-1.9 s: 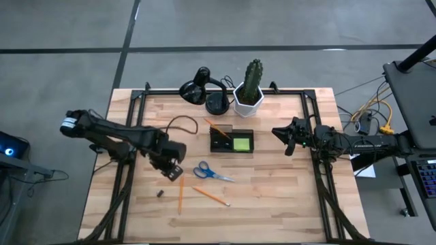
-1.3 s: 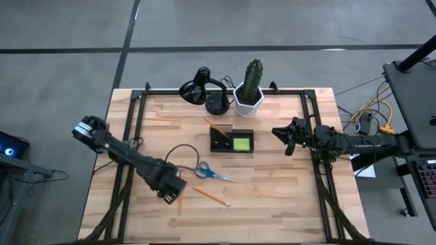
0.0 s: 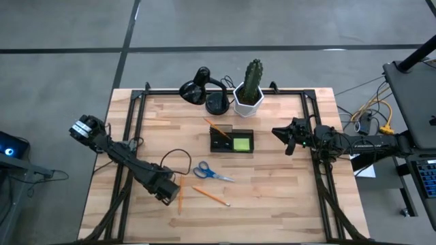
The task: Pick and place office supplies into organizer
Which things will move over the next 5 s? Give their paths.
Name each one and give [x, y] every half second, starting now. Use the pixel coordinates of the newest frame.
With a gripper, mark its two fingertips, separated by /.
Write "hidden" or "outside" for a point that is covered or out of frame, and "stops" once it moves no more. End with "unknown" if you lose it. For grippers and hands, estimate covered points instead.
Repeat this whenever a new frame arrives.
robot's left gripper: [156, 192]/[160, 196] [158, 194]/[162, 197] [158, 194]/[162, 197] [159, 194]/[162, 197] [160, 196]/[160, 196] [164, 195]/[164, 195] [172, 189]/[172, 189] [193, 169]/[193, 169] [212, 143]/[212, 143] [221, 140]/[221, 140] [219, 144]/[219, 144]

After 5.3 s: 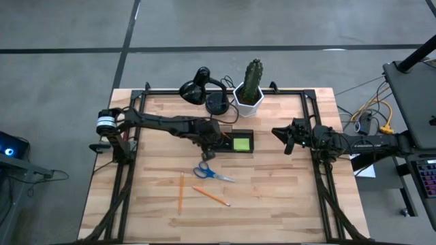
robot's left gripper: [214, 144]/[214, 144] [213, 144]/[213, 144] [216, 144]/[216, 144] [216, 146]/[216, 146] [217, 145]/[217, 146] [216, 142]/[216, 147] [205, 140]/[207, 145] [192, 155]/[196, 157] [182, 167]/[187, 169] [180, 177]/[186, 178] [180, 182]/[185, 181]

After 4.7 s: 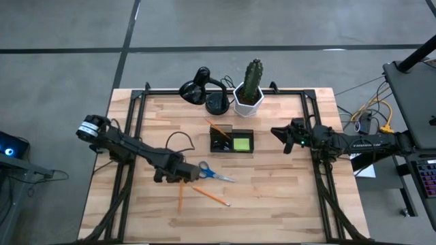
orange pencil: [181, 193] [181, 193] [181, 193] [180, 193] [179, 194] [182, 193] [193, 186] [207, 173] [217, 153] [217, 131] [215, 121]
robot's left gripper: [182, 181]/[188, 180] [179, 183]/[185, 182] [180, 183]/[185, 183] [181, 185]/[183, 186] [182, 186]/[182, 186] [185, 187]/[185, 187] [195, 178]/[196, 178] [208, 163]/[209, 163] [218, 145]/[218, 145] [215, 122]/[215, 123] [213, 114]/[214, 114]

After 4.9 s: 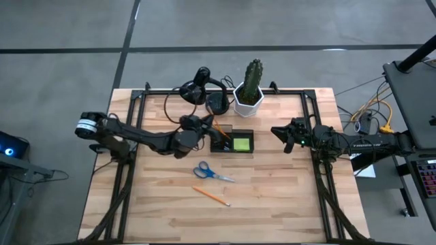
orange pencil: [215, 120] [216, 121] [218, 122] [220, 124] [220, 126] stops
robot's left gripper: [212, 114]/[213, 114] [213, 113]/[213, 113] [217, 116]/[217, 116] [219, 118]/[219, 118] [221, 121]/[221, 121] [221, 121]/[224, 122] [220, 118]/[227, 122] [216, 111]/[223, 115] [225, 117]/[229, 124] [232, 138]/[233, 147] [233, 163]/[232, 172]

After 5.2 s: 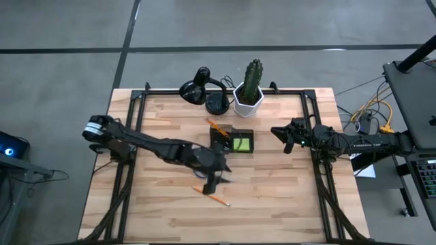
robot's left gripper: [231, 171]/[230, 180] [223, 186]/[220, 195] [213, 194]/[210, 202] [208, 191]/[206, 199] [206, 189]/[204, 197] [204, 188]/[201, 196] [204, 189]/[202, 194] [206, 194]/[206, 194] stops

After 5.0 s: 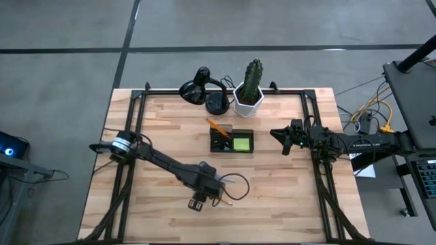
robot's left gripper: [207, 190]/[205, 197] [225, 196]/[222, 204] [216, 194]/[213, 202] [211, 192]/[208, 200] [211, 193]/[209, 198] [211, 196]/[211, 196] [211, 194]/[211, 195] [212, 193]/[211, 194] [218, 178]/[218, 178] [227, 158]/[227, 159] [233, 141]/[233, 141]

